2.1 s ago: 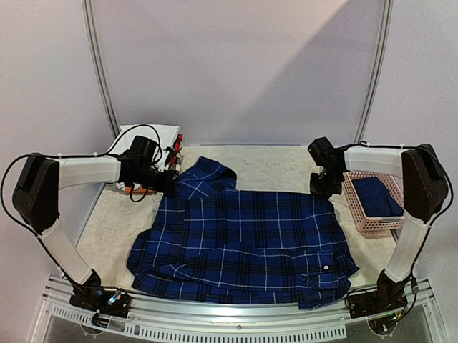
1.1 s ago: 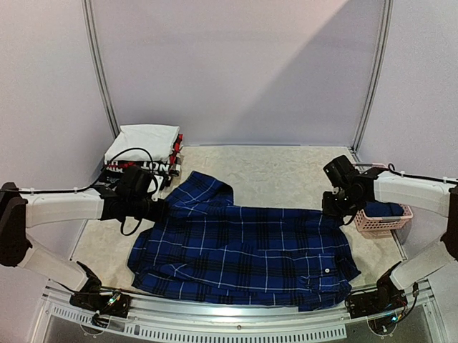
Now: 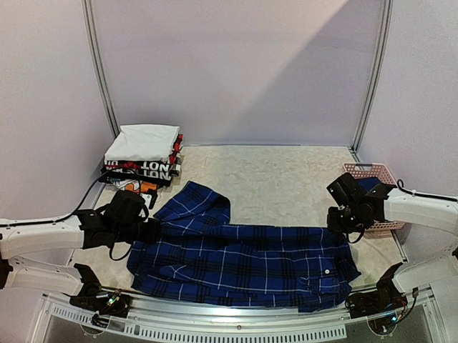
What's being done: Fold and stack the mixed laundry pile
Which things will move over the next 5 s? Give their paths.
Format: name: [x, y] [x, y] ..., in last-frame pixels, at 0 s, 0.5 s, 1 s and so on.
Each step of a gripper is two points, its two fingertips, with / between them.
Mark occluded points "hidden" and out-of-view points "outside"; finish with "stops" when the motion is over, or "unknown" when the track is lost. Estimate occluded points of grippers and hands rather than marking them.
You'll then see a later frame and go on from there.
robot's left gripper: [161, 229]/[161, 229] [162, 237]/[163, 237] [152, 225]/[162, 228] [166, 226]/[179, 229] [159, 224]/[173, 227] [173, 186]/[190, 189] [185, 182]/[198, 183] [191, 187]/[197, 188] [193, 182]/[193, 182] [190, 175]/[190, 175] [208, 205]/[208, 205]
robot's right gripper: [333, 224]/[337, 225] [329, 218]/[340, 220] [310, 226]/[318, 227] [316, 246]/[322, 247] [318, 243]/[326, 244] [310, 228]/[325, 231] [308, 227]/[325, 230] [308, 229]/[325, 232] [310, 229]/[327, 231] [312, 216]/[329, 219] [311, 215]/[328, 218]

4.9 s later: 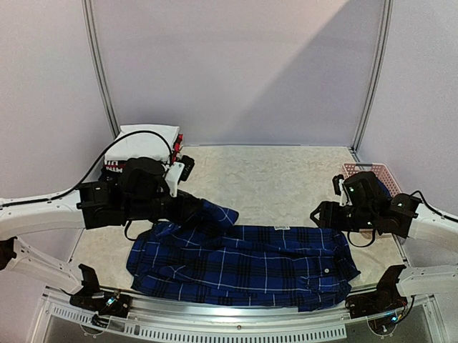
robot's left gripper: [203, 205]/[203, 205] [225, 188]/[225, 188] [213, 207]/[213, 207] [191, 206]/[191, 206] [172, 227]/[172, 227] [173, 229]/[173, 229] stops
robot's right gripper: [311, 216]/[328, 219] [308, 212]/[325, 215] [260, 243]/[277, 235] [209, 253]/[227, 242] [196, 250]/[214, 239] [204, 252]/[223, 248] [200, 248]/[219, 249] [200, 251]/[219, 254] [203, 247]/[217, 250] [198, 247]/[210, 250] [202, 248]/[207, 249]

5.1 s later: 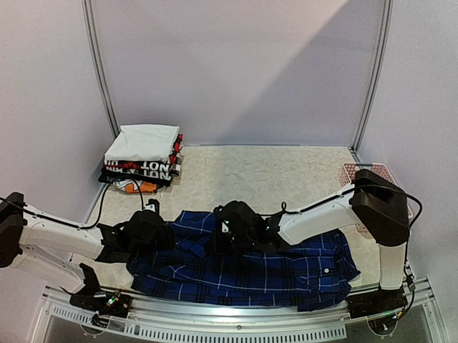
blue plaid shirt: [241, 264] [241, 264] [242, 262] [243, 260] [243, 261] [243, 263] [243, 264] [243, 264] [244, 264] [244, 264] [254, 260]
robot's left gripper: [173, 233]/[173, 233] [165, 234]/[175, 232] [152, 230]/[164, 227] [151, 233]/[163, 231] [149, 234]/[161, 232] [148, 232]/[160, 231] [149, 234]/[160, 233] [161, 225]/[171, 225] [195, 252]/[204, 255] [197, 271]/[205, 274] [205, 251]/[213, 254]
robot's right gripper: [205, 248]/[206, 248] [214, 250]/[215, 250] [244, 243]/[245, 243] [293, 247]/[293, 247] [324, 254]/[325, 253] [339, 250]/[341, 250] [331, 254]/[334, 253] [310, 239]/[315, 238] [251, 242]/[256, 240] [257, 244]/[262, 242] [273, 241]/[278, 240]

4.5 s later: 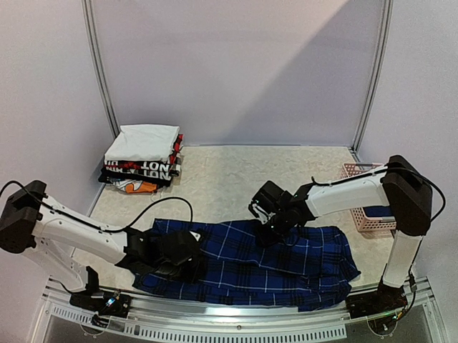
blue plaid shirt: [244, 264] [254, 260] [262, 257] [258, 256] [254, 254] [251, 253] [252, 253] [250, 248] [243, 239] stops
robot's left gripper: [197, 271]/[205, 274] [205, 251]/[213, 254] [211, 219]/[218, 221] [210, 204]/[216, 205] [198, 201]/[210, 205] [190, 240]/[208, 247] [200, 245]/[204, 246] [208, 223]/[208, 223] [207, 206]/[212, 207] [194, 187]/[211, 192] [210, 231]/[224, 237]
robot's right gripper: [257, 244]/[262, 242] [273, 241]/[278, 240] [275, 246]/[281, 245] [269, 257]/[274, 256] [271, 239]/[287, 236] [284, 252]/[305, 247] [289, 259]/[298, 257] [289, 260]/[290, 260] [274, 261]/[284, 260] [285, 228]/[300, 228] [283, 212]/[291, 213]

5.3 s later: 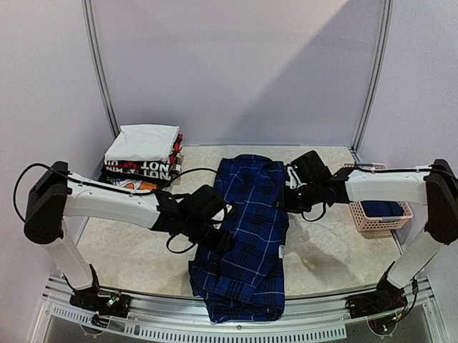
robot's left gripper: [221, 243]/[233, 249] [208, 256]/[220, 262] [183, 267]/[198, 277] [163, 274]/[176, 283] [172, 270]/[185, 278] [188, 273]/[201, 279] [194, 278]/[203, 282] [191, 278]/[202, 284] [189, 279]/[200, 284] [189, 280]/[200, 285] [189, 288]/[199, 293]
robot's right gripper: [273, 205]/[279, 206] [265, 219]/[269, 220] [252, 209]/[263, 209] [191, 226]/[205, 222] [214, 247]/[232, 240] [251, 256]/[272, 250] [264, 285]/[281, 282] [268, 295]/[286, 292] [271, 297]/[288, 295] [273, 297]/[275, 297] [275, 297]/[276, 297]

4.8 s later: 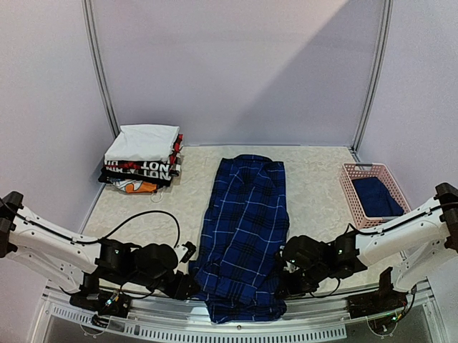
blue plaid shirt: [243, 239] [245, 239] [246, 235] [248, 224] [249, 212] [251, 204] [253, 199] [254, 196] stops
robot's left gripper: [188, 285]/[200, 291] [200, 294]/[200, 294] [204, 279]/[204, 279] [204, 253]/[204, 253] [211, 222]/[211, 222] [220, 203]/[220, 203] [224, 194]/[224, 194] [224, 201]/[224, 201] [219, 195]/[227, 195] [200, 170]/[221, 171] [196, 195]/[216, 198]
robot's right gripper: [275, 297]/[276, 297] [276, 296]/[276, 296] [277, 279]/[277, 279] [279, 253]/[280, 253] [284, 227]/[284, 227] [287, 212]/[287, 212] [292, 203]/[293, 203] [290, 203]/[290, 203] [276, 189]/[291, 192] [274, 175]/[294, 177] [250, 219]/[262, 217]

